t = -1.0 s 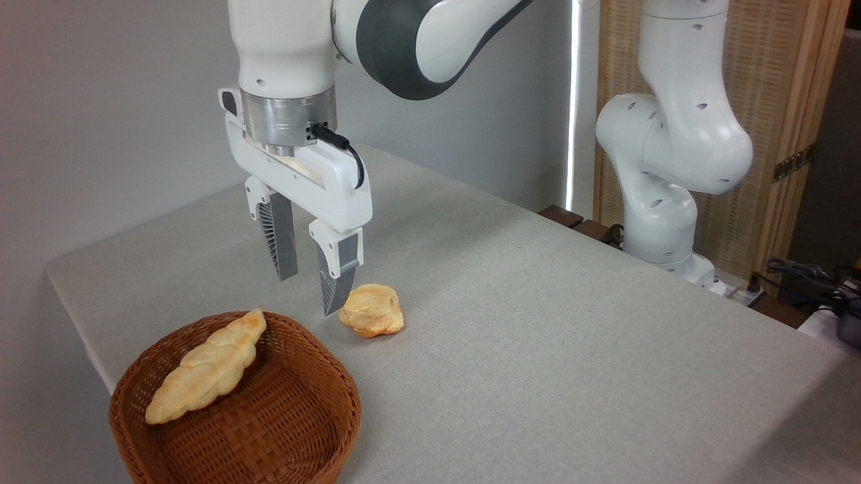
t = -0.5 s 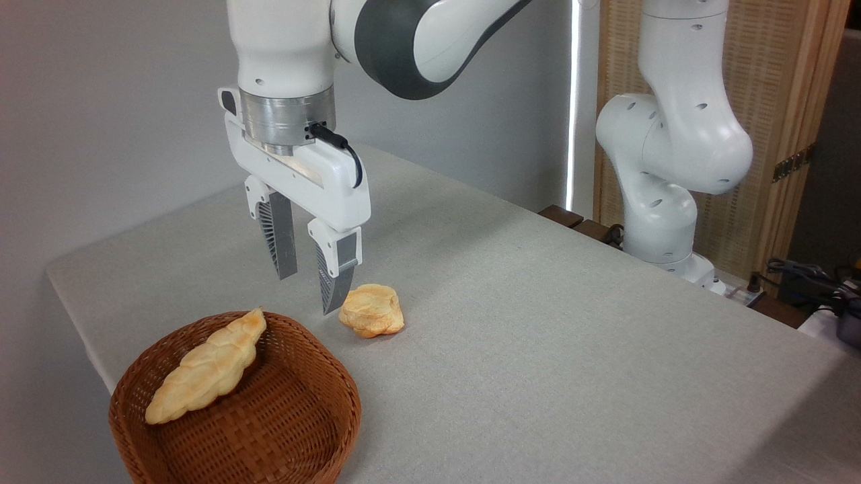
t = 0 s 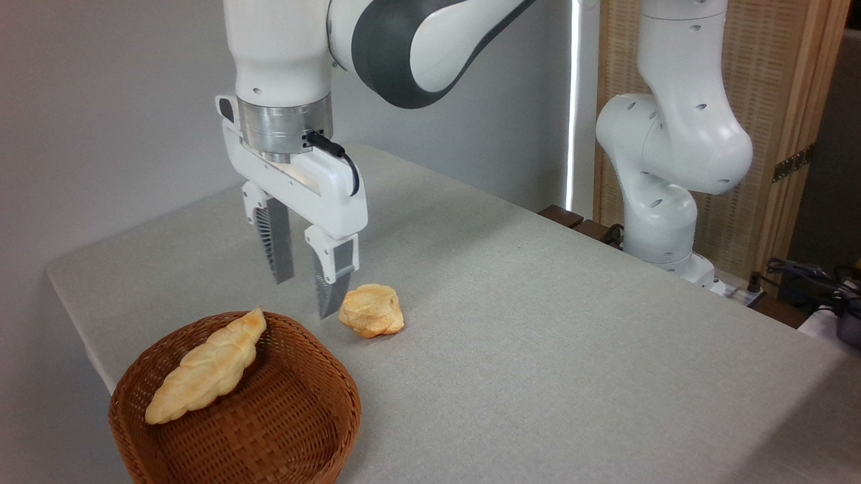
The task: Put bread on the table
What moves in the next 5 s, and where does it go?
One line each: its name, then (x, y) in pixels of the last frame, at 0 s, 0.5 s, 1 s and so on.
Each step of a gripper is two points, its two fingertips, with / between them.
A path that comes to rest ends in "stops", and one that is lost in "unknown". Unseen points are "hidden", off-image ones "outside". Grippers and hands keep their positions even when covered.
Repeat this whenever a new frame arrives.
long braided bread: (206, 368) (206, 368) (206, 368) (205, 369) (203, 371) (202, 373) (203, 375) (217, 363) (278, 319) (348, 289) (396, 296)
robot gripper: (284, 280)/(328, 316) (238, 308)/(281, 347) (197, 333)/(239, 375) (183, 347)/(224, 389) (189, 358)/(227, 398) (193, 362)/(226, 402) (196, 360)/(222, 394) (208, 347)/(234, 377) (267, 304)/(294, 330) (336, 276)/(364, 298) (355, 267)/(387, 291)

